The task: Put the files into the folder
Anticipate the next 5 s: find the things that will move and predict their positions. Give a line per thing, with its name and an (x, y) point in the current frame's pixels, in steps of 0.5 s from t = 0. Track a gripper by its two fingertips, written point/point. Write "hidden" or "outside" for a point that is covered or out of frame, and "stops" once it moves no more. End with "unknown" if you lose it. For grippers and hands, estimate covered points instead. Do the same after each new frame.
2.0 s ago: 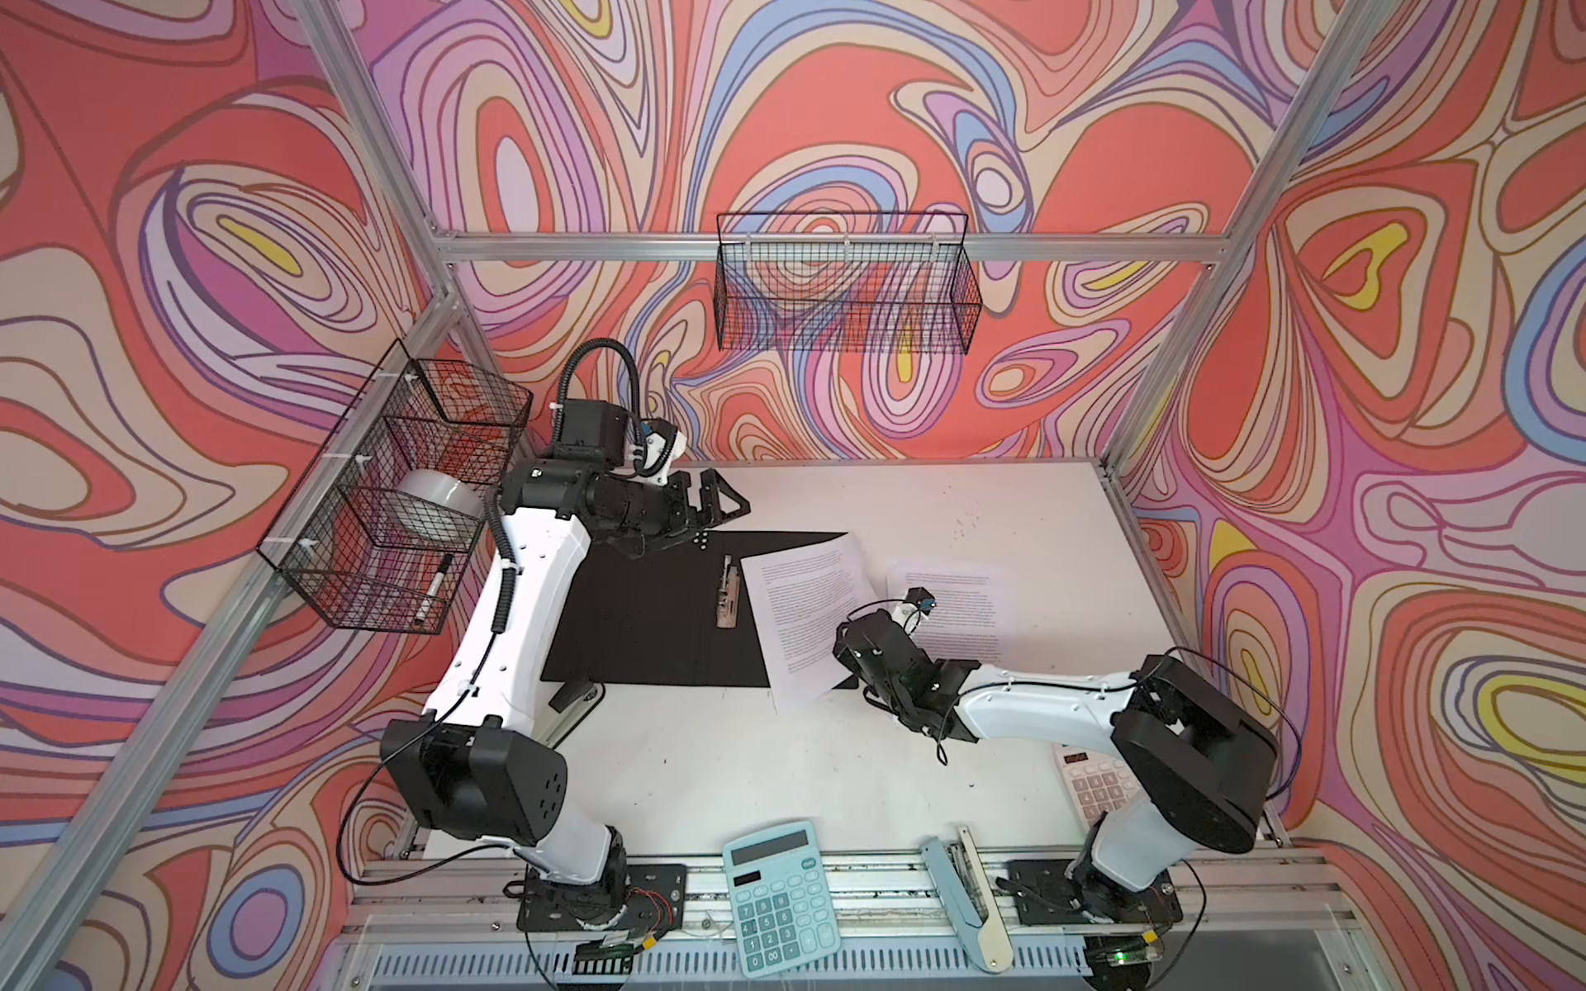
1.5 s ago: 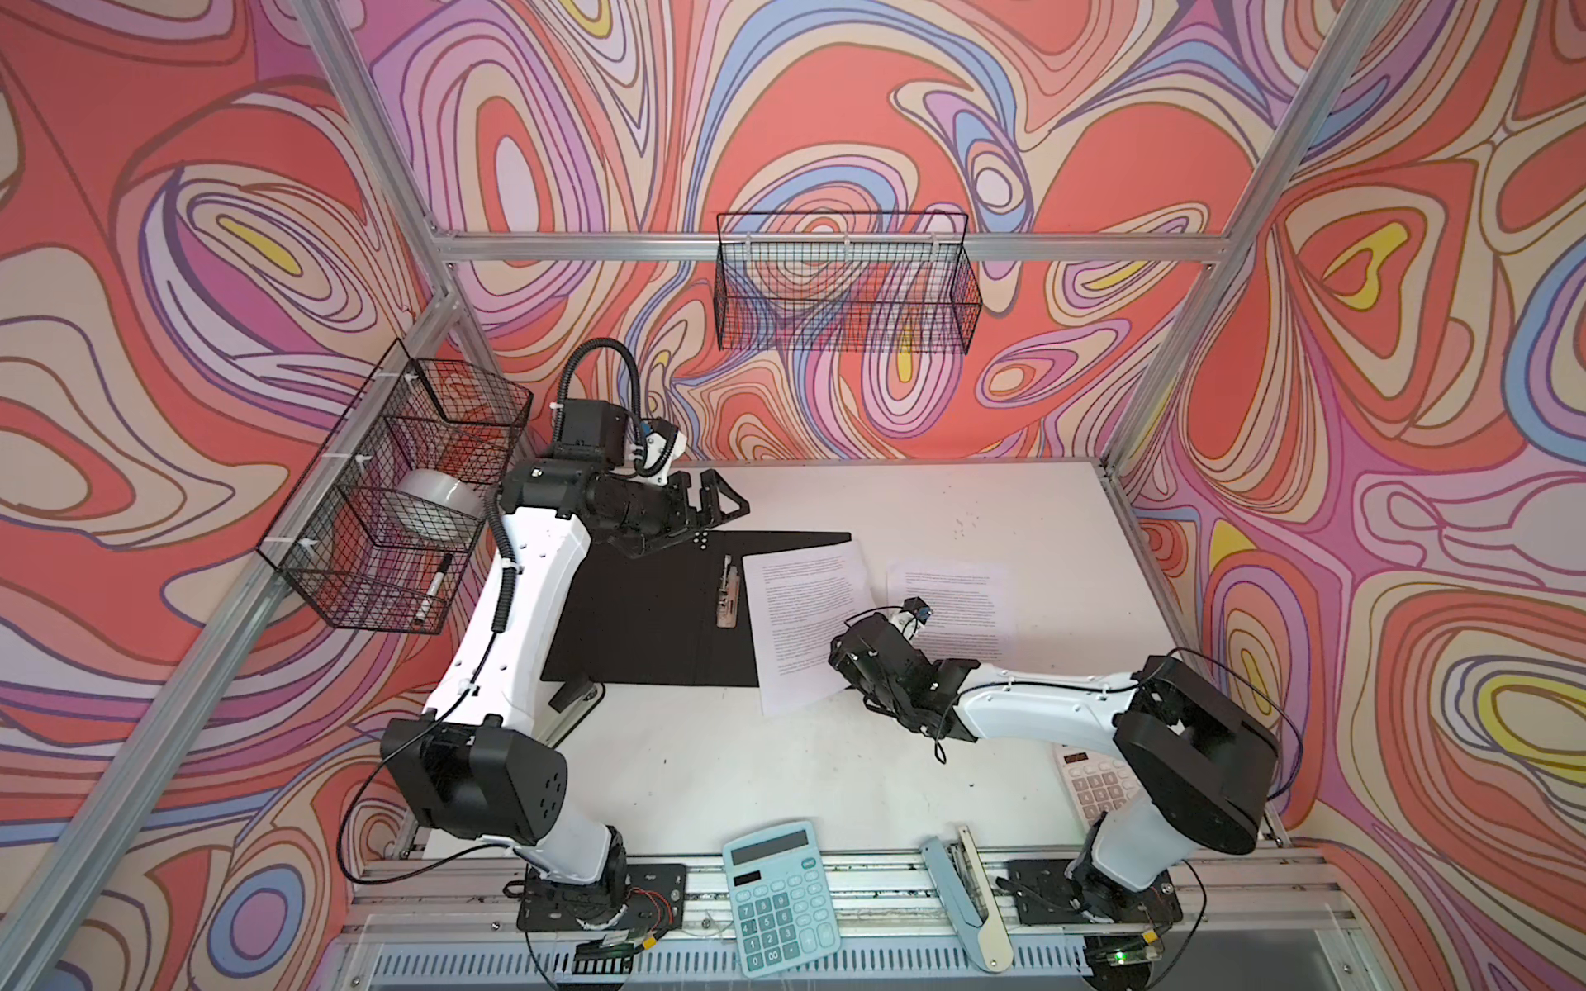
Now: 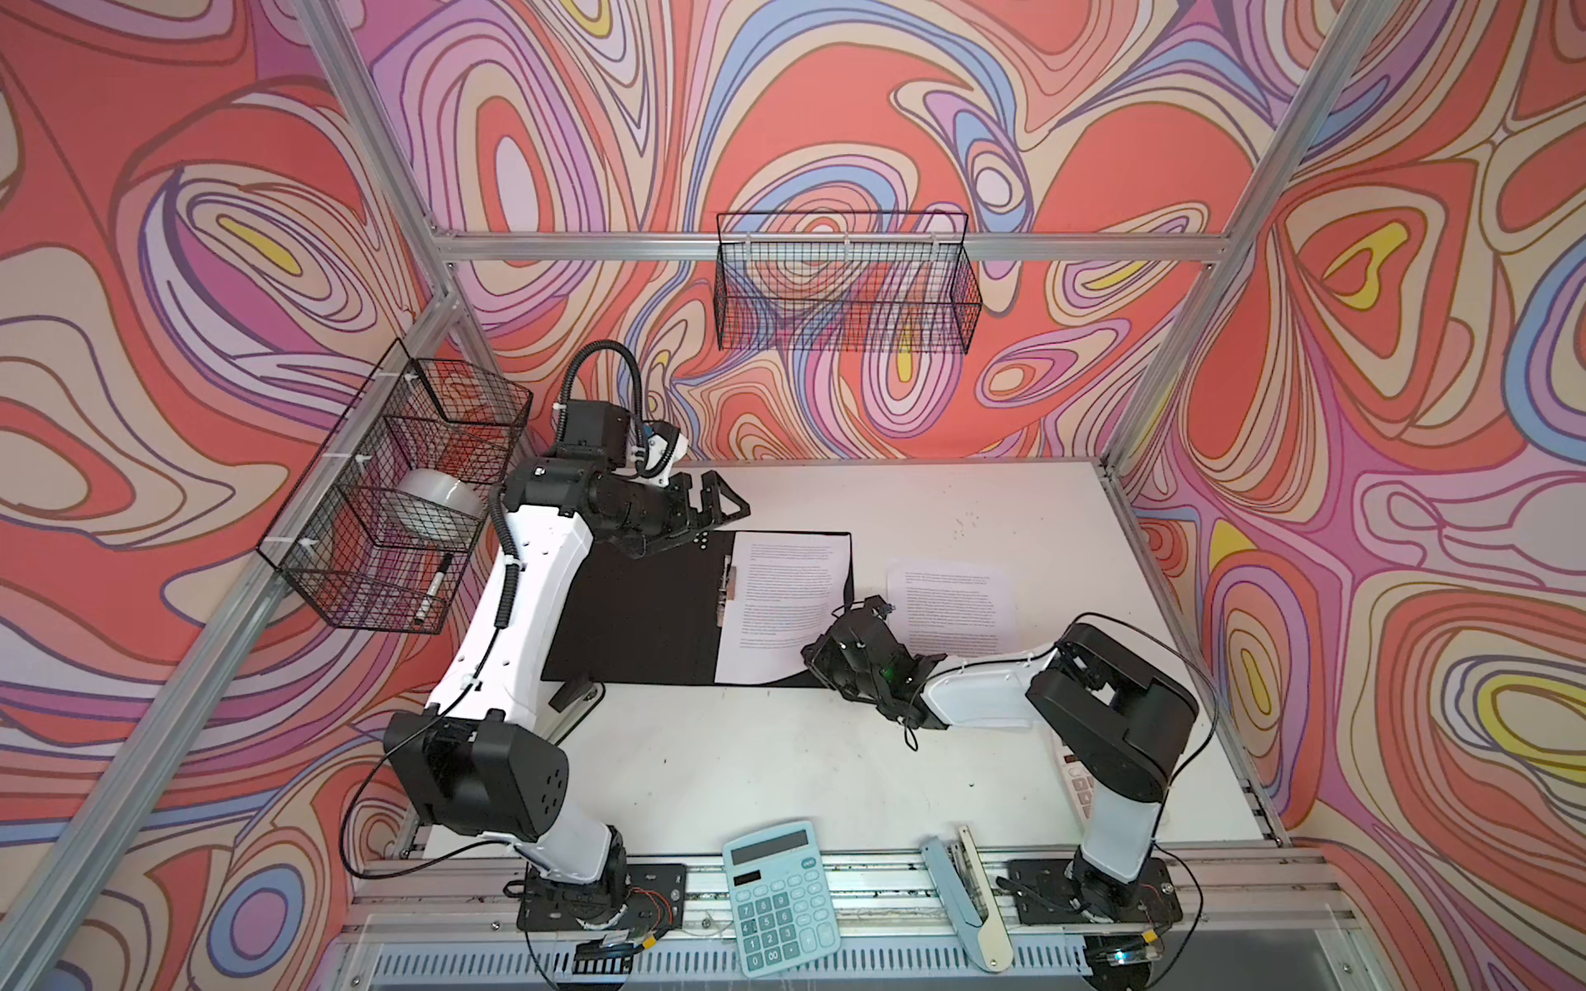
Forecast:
robot's left gripper: (696, 533)/(746, 511) (697, 535)/(747, 512) (696, 538)/(746, 515) (694, 538)/(745, 516) (781, 569)/(833, 571) (848, 618)/(899, 627) (870, 623)/(920, 633) (878, 642)/(930, 648) (879, 652)/(932, 654) (879, 648)/(932, 652) (880, 626)/(933, 635)
robot's right gripper: (803, 649)/(806, 651) (799, 649)/(821, 670) (801, 654)/(833, 674) (826, 684)/(862, 699) (939, 612)/(976, 630) (996, 628)/(1031, 647) (996, 637)/(1030, 655) (994, 644)/(1026, 660) (1001, 643)/(1015, 650) (1011, 641)/(1012, 642) (1015, 615)/(1035, 628)

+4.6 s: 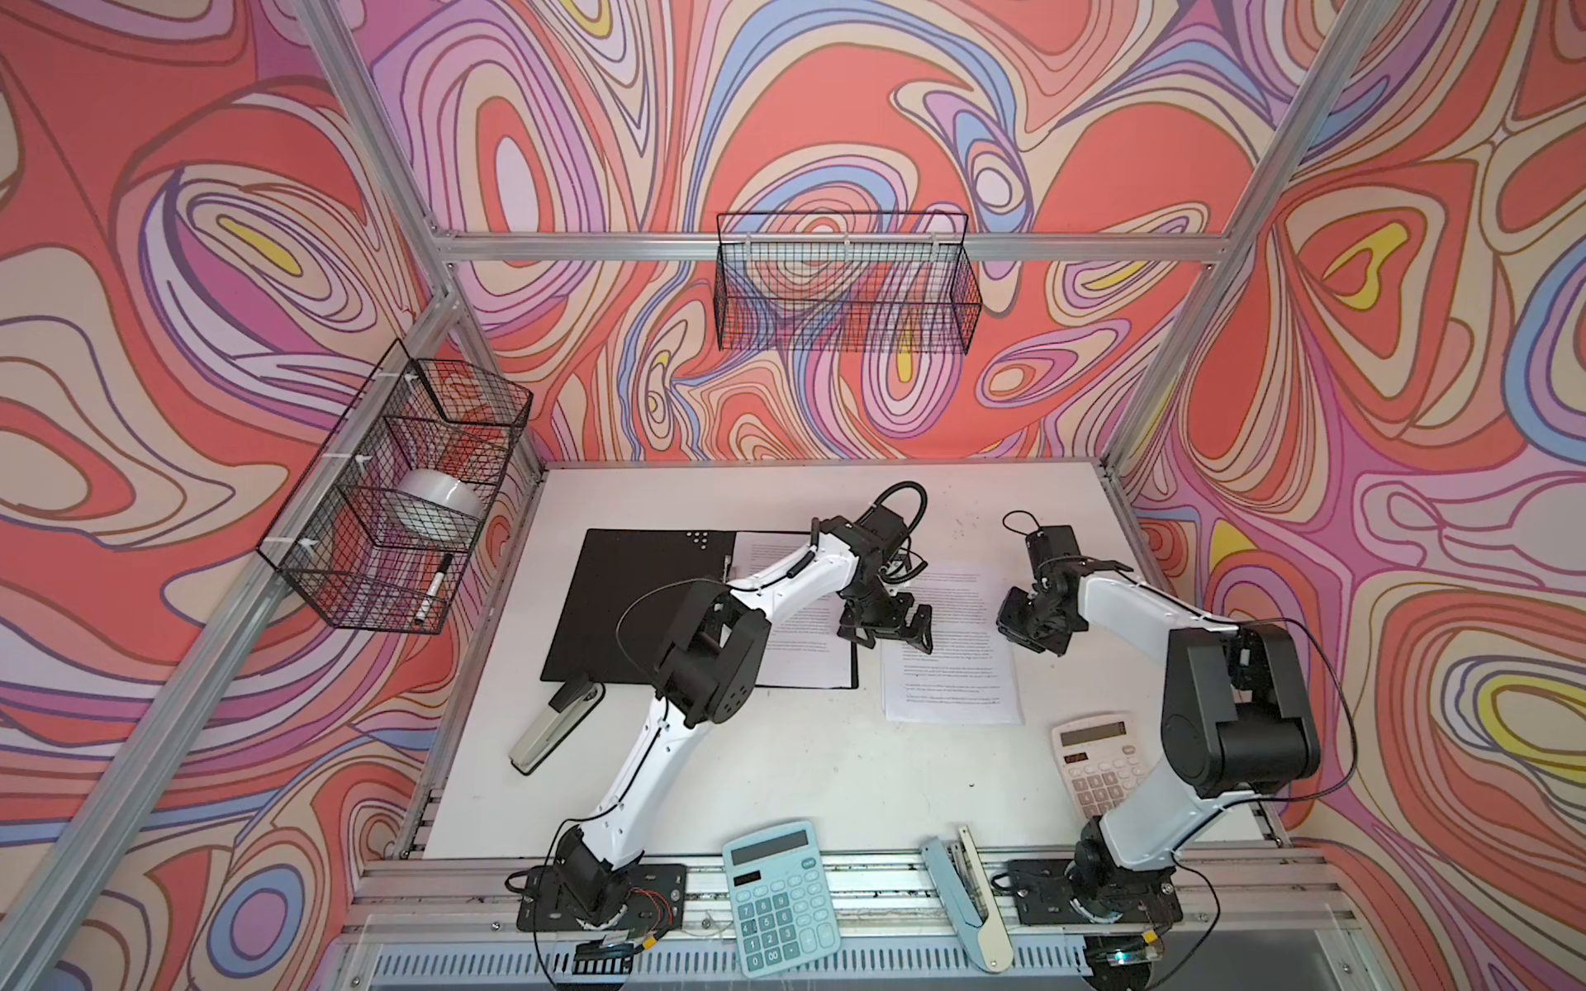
robot's left gripper: (876, 646)/(930, 651) (880, 626)/(933, 636) (882, 628)/(935, 637) (891, 622)/(942, 632) (895, 622)/(946, 632) (898, 624)/(948, 633) (890, 616)/(941, 625) (894, 576)/(946, 584) (888, 588)/(940, 593) stops
robot's right gripper: (1010, 636)/(1016, 639) (1016, 611)/(1036, 625) (1011, 615)/(1031, 630) (999, 617)/(1019, 633) (996, 624)/(1012, 638) (1015, 624)/(1016, 625) (1023, 614)/(1025, 615) (1025, 605)/(1027, 606) (1023, 614)/(1024, 615) (1018, 624)/(1025, 628) (1024, 629)/(1026, 630)

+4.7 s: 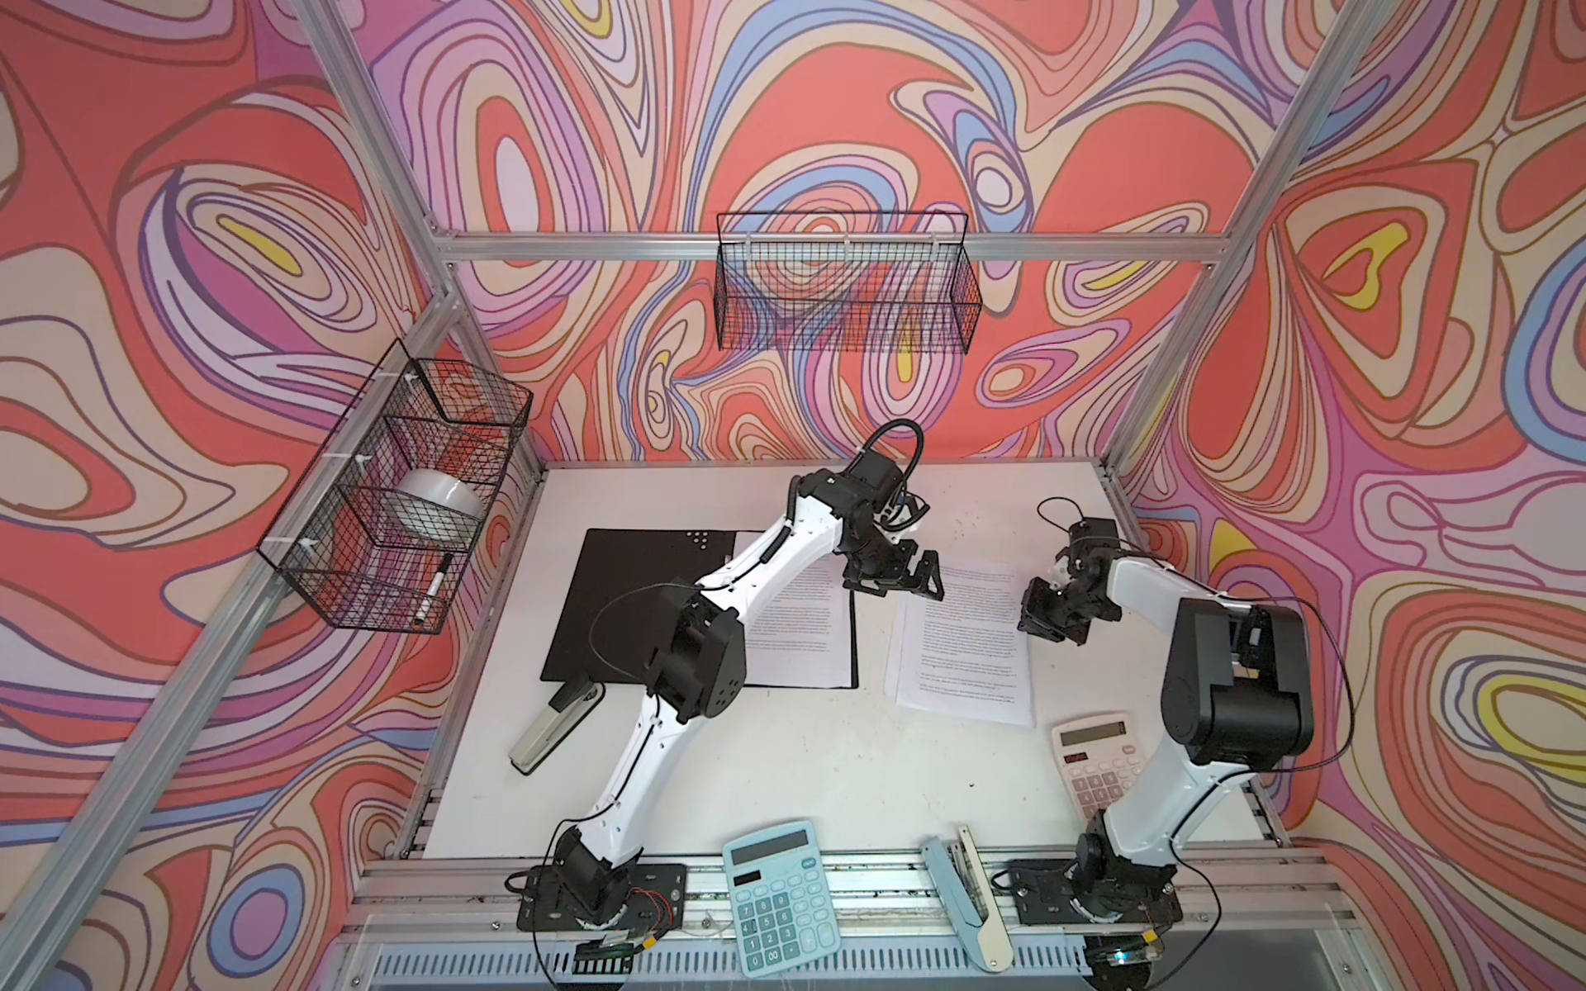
printed paper sheet: (964, 642) (974, 635) (985, 601) (988, 567) (957, 541) (867, 538) (828, 548) (804, 586) (790, 602) stops
robot's left gripper: (887, 593)/(940, 596) (886, 592)/(939, 596) (869, 559)/(922, 561) (802, 492)/(858, 492) (745, 511)/(801, 503) (685, 518)/(741, 506) (671, 515)/(724, 497) (679, 525)/(730, 505) (684, 534)/(732, 511) stops
robot's right gripper: (1020, 627)/(1025, 629) (1030, 621)/(1031, 621) (1036, 587)/(1037, 588) (1035, 544)/(1036, 544) (984, 500)/(986, 501) (890, 502)/(892, 503) (855, 513)/(856, 514) (848, 555)/(849, 556) (840, 575)/(841, 576) (841, 582)/(842, 583) (840, 586)/(851, 592)

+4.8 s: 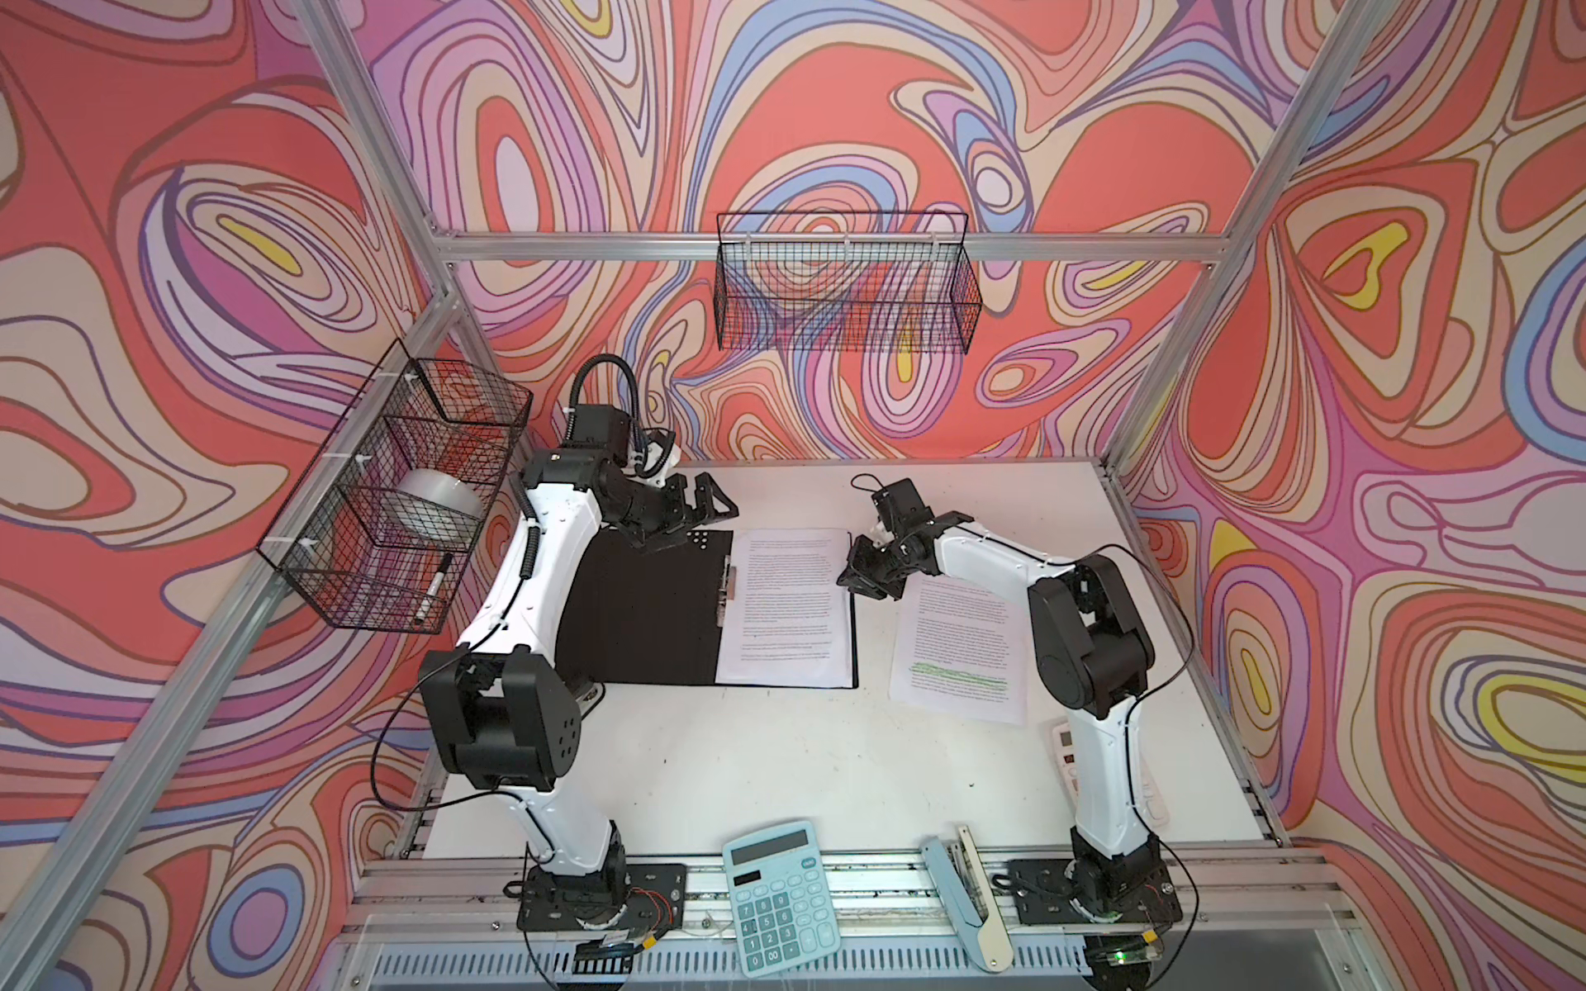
robot's left gripper: (687, 537)/(735, 513) (688, 538)/(736, 513) (690, 539)/(737, 515) (690, 542)/(737, 517) (692, 541)/(741, 519) (732, 549)/(785, 545) (741, 560)/(793, 556) stops
robot's right gripper: (838, 581)/(848, 588) (841, 585)/(841, 586) (835, 590)/(835, 591) (832, 594)/(837, 596) (858, 564)/(875, 570) (976, 608)/(1001, 617) (1004, 642)/(1030, 653) (1004, 643)/(1029, 656) (1004, 649)/(1028, 662) (1013, 653)/(1028, 660) (1021, 655)/(1023, 655)

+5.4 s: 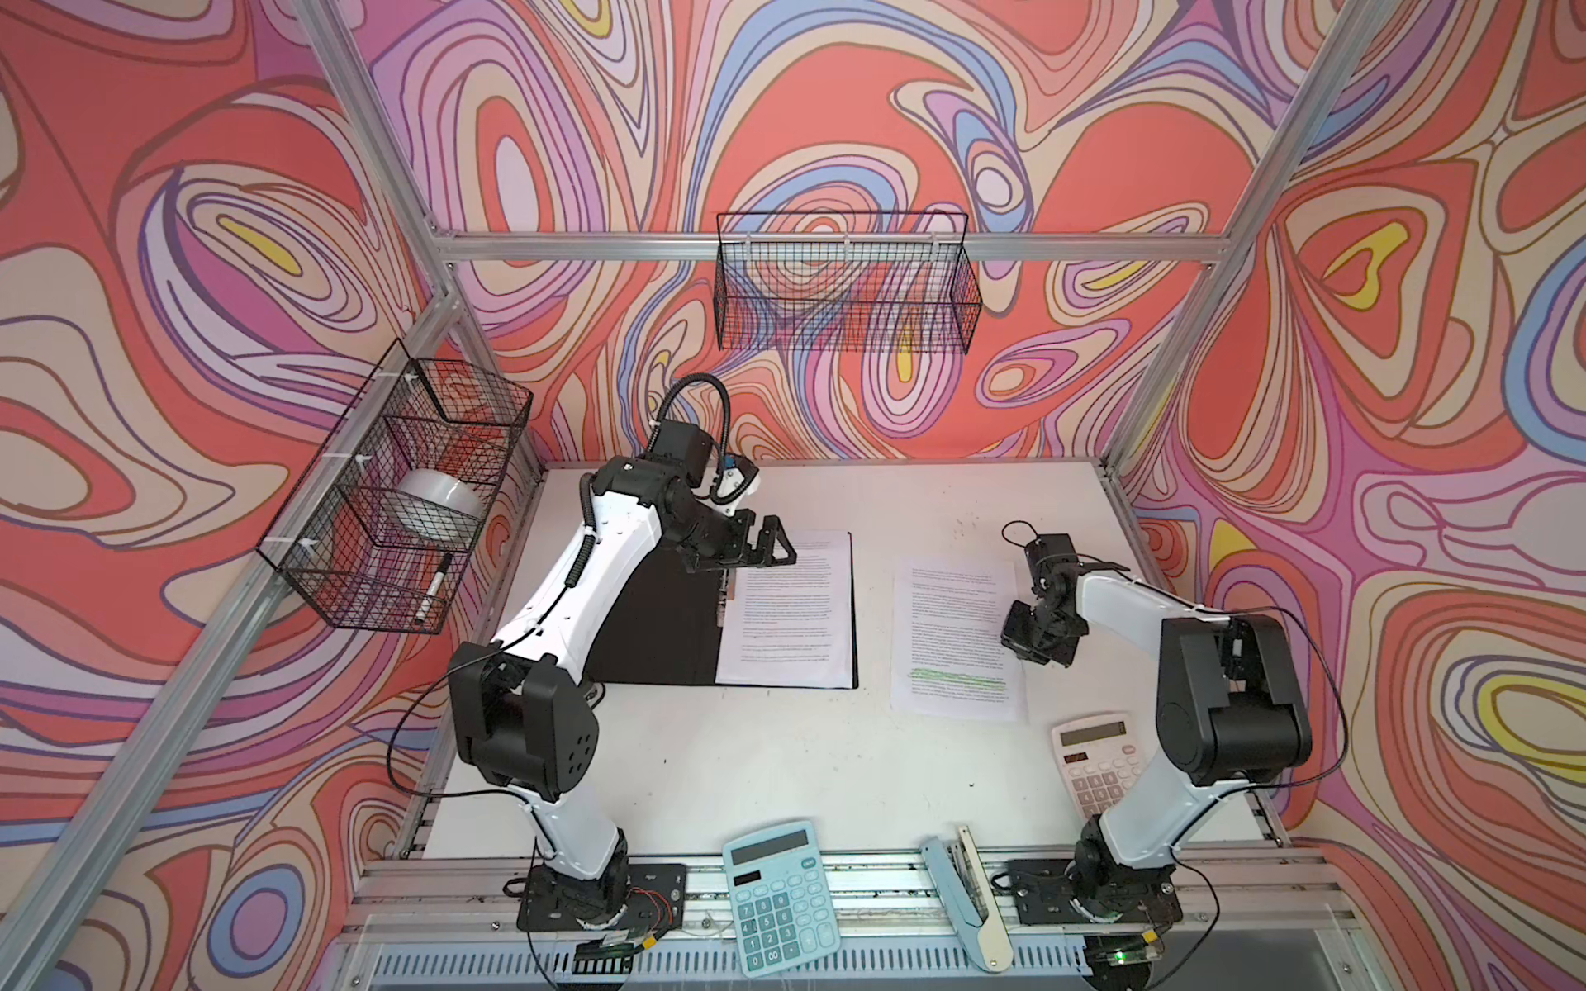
printed sheet with green highlight: (959, 642) (957, 612) (961, 588) (970, 568) (976, 554) (934, 530) (871, 519) (823, 526) (810, 580) (803, 587) (790, 592)
robot's left gripper: (741, 563)/(793, 560) (737, 552)/(790, 550) (733, 553)/(788, 549) (721, 553)/(775, 544) (717, 552)/(770, 541) (710, 550)/(763, 536) (693, 546)/(745, 528) stops
robot's right gripper: (1021, 655)/(1022, 655) (1018, 611)/(1019, 611) (1013, 583)/(1014, 584) (1010, 550)/(1011, 551) (990, 518)/(991, 519) (945, 502)/(946, 502) (868, 482)/(869, 482) (847, 502)/(848, 502) (852, 555)/(853, 555) (855, 574)/(856, 575) (841, 590)/(842, 590)

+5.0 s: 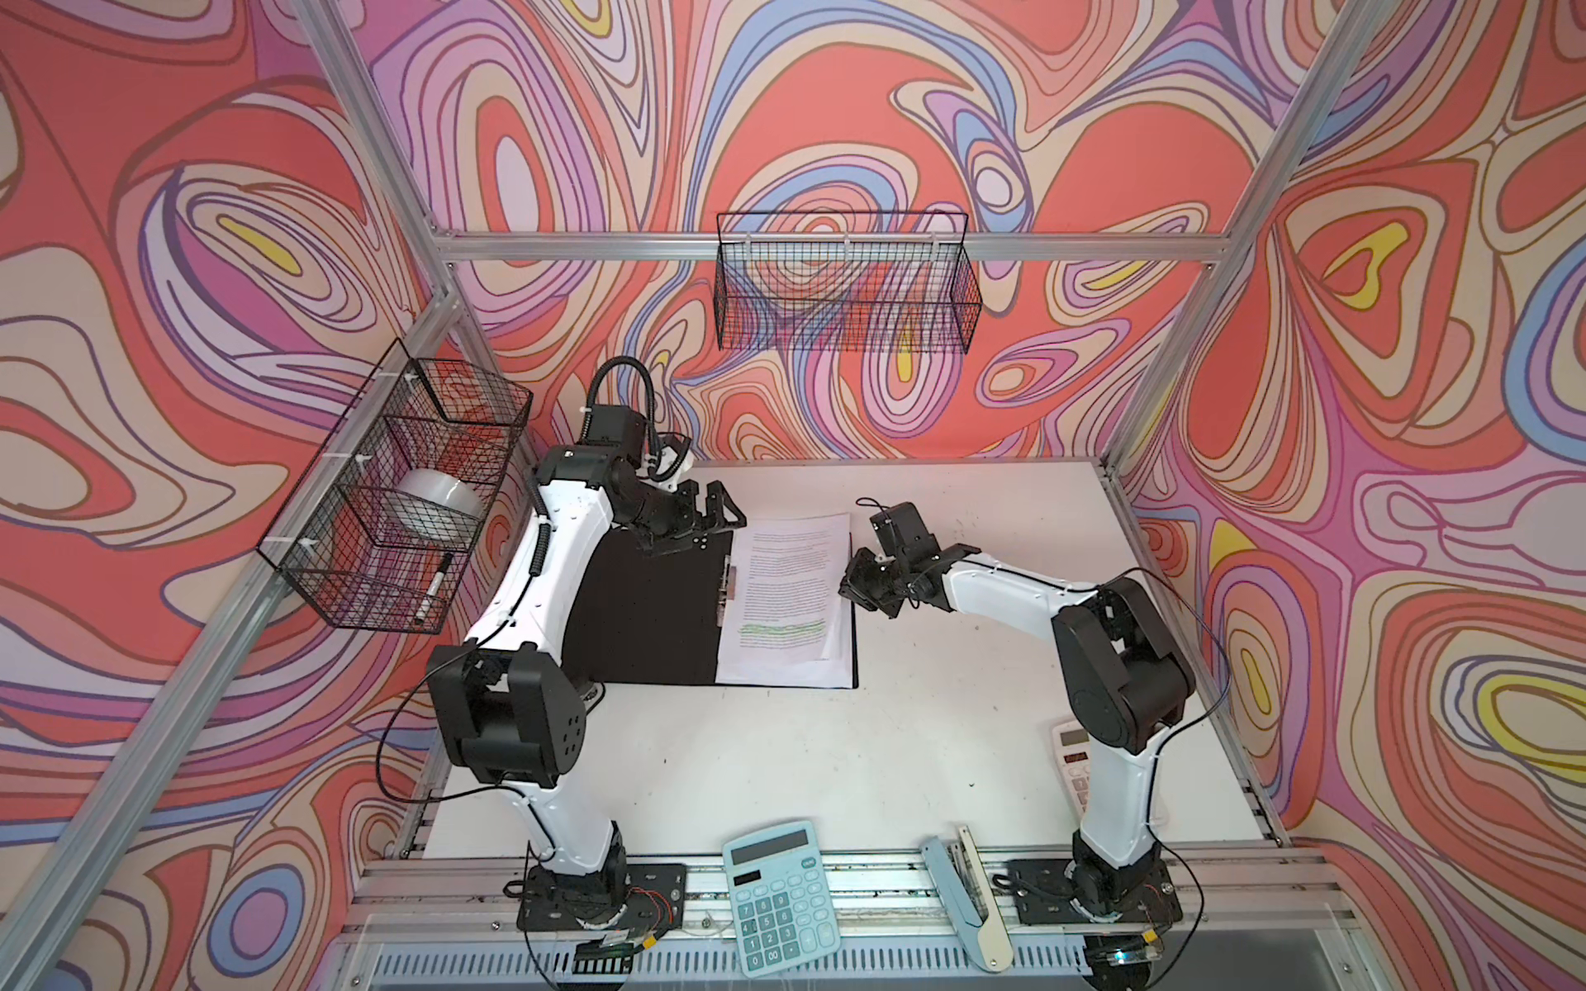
robot's left gripper: (692, 543)/(743, 523) (695, 543)/(745, 523) (694, 565)/(744, 548) (697, 571)/(746, 557) (695, 565)/(745, 549) (691, 558)/(741, 541) (684, 559)/(736, 542) (690, 574)/(739, 554) (697, 582)/(744, 559) stops
robot's right gripper: (841, 590)/(842, 590) (841, 594)/(846, 598) (839, 596)/(840, 596) (826, 628)/(827, 629) (830, 643)/(831, 643) (826, 630)/(831, 631) (852, 553)/(864, 557) (867, 538)/(879, 544) (850, 531)/(860, 535) (848, 535)/(850, 536) (844, 520)/(854, 523)

